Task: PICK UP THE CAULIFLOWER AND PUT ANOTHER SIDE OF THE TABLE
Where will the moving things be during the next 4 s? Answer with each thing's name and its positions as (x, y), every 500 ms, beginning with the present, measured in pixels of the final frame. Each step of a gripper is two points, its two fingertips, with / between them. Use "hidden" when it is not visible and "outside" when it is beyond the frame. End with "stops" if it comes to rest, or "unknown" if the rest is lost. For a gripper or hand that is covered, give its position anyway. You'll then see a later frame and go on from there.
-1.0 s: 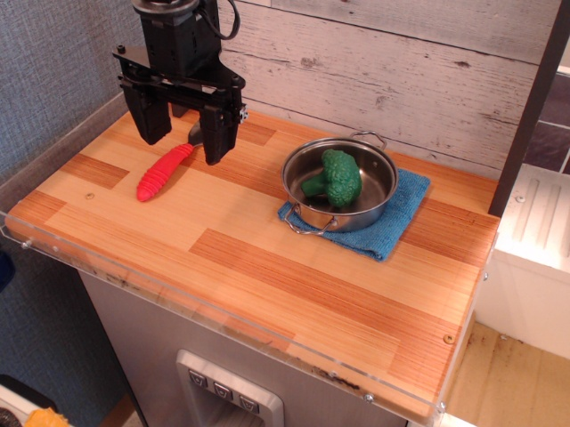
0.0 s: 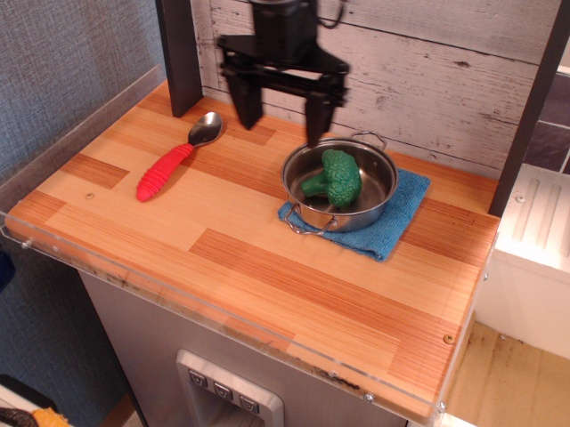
green toy broccoli: (336, 179) (335, 178) (335, 178) (348, 158) (288, 123) (182, 199) (173, 219) (184, 220) (186, 220)
black robot gripper: (250, 125)/(313, 145) (283, 153)/(336, 169) (315, 180)/(358, 193) (327, 156)/(369, 166) (266, 124)/(305, 134) (157, 195)/(196, 210) (148, 216)/(185, 230) (152, 186)/(204, 207) (134, 104)/(199, 121)

